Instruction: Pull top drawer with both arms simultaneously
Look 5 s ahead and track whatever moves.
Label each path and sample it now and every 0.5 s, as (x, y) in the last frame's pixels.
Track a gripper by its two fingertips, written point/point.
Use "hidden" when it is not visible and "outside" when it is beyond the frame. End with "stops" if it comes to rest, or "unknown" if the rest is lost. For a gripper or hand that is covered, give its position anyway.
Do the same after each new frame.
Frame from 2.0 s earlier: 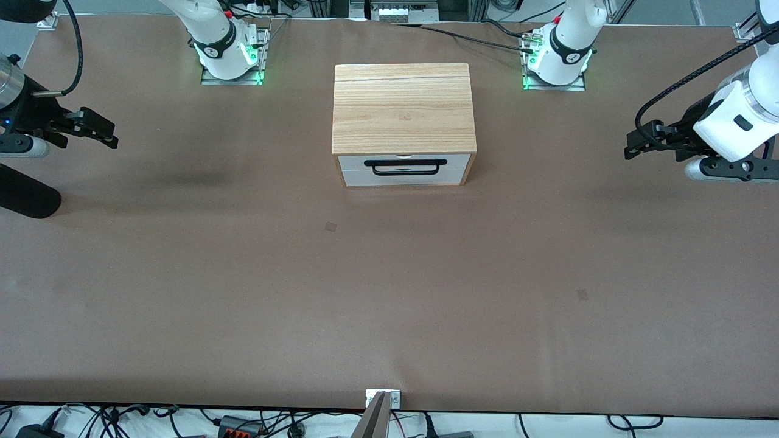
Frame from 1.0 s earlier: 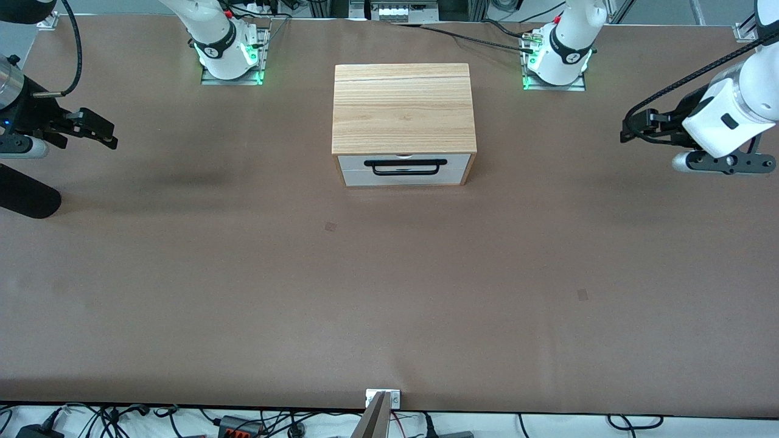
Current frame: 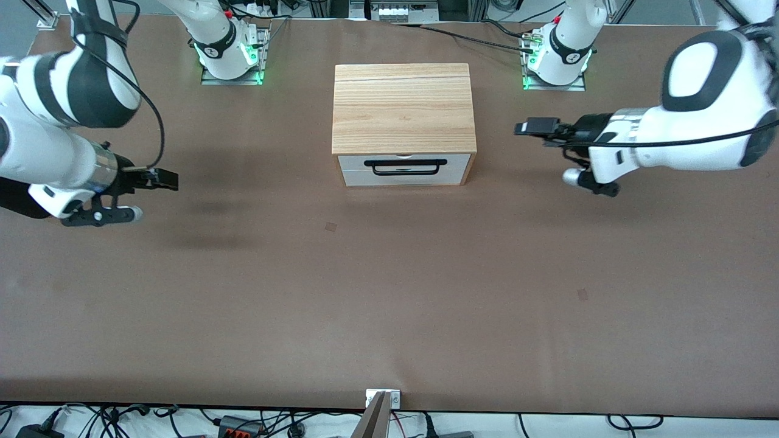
white-front wooden drawer with black handle: (404, 131) (404, 131) (404, 131) (404, 131) (404, 131) (404, 131) (404, 131) (404, 133) (404, 134) (405, 145) (405, 159)
robot's left gripper: (515, 130)/(542, 141) (475, 155)/(486, 172) (456, 171)/(454, 188) (435, 162)/(432, 182) (429, 163)/(428, 175) (427, 166)/(427, 172) (427, 166)/(427, 171) (428, 167)/(427, 170) (428, 167)/(427, 170) (429, 176)/(429, 179) (429, 197)/(428, 200)
robot's right gripper: (136, 189)/(175, 187) (196, 210)/(228, 205) (268, 213)/(292, 205) (317, 219)/(325, 206) (364, 202)/(366, 184) (382, 184)/(384, 168) (384, 175)/(384, 161) (387, 170)/(387, 167) (387, 170)/(387, 167) (388, 180)/(388, 177) (386, 201)/(386, 198)

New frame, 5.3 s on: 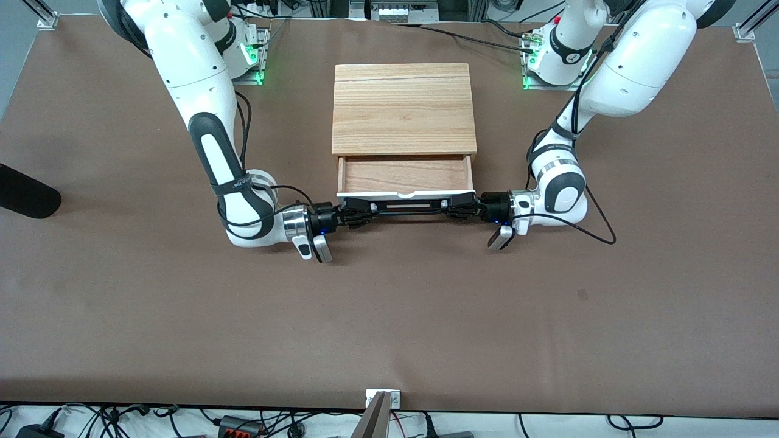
robot's left gripper: (431, 206)/(430, 209) (436, 209)/(434, 216) (444, 206)/(439, 219) (455, 203)/(451, 218) (500, 206)/(505, 221) (571, 197)/(593, 212) (609, 167)/(653, 180) (629, 152)/(682, 151) (640, 149)/(688, 146) (641, 145)/(690, 144) (636, 144)/(683, 146)
robot's right gripper: (388, 211)/(388, 208) (388, 216)/(388, 213) (380, 233)/(382, 222) (381, 239)/(382, 225) (350, 254)/(358, 242) (308, 241)/(329, 234) (221, 223)/(254, 230) (134, 218)/(177, 227) (52, 200)/(96, 208) (27, 190)/(74, 194) (40, 179)/(86, 183)

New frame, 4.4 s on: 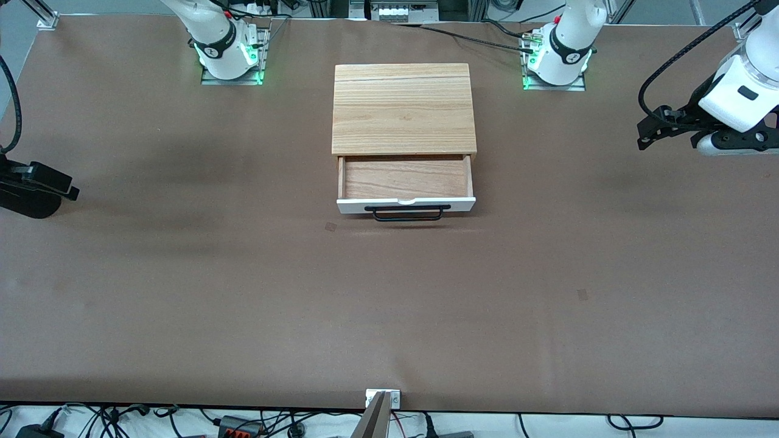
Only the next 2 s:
robot's right gripper: (28, 191)/(75, 195) (38, 182)/(84, 186) (51, 173)/(96, 177) (50, 167)/(95, 171) (50, 168)/(96, 171)

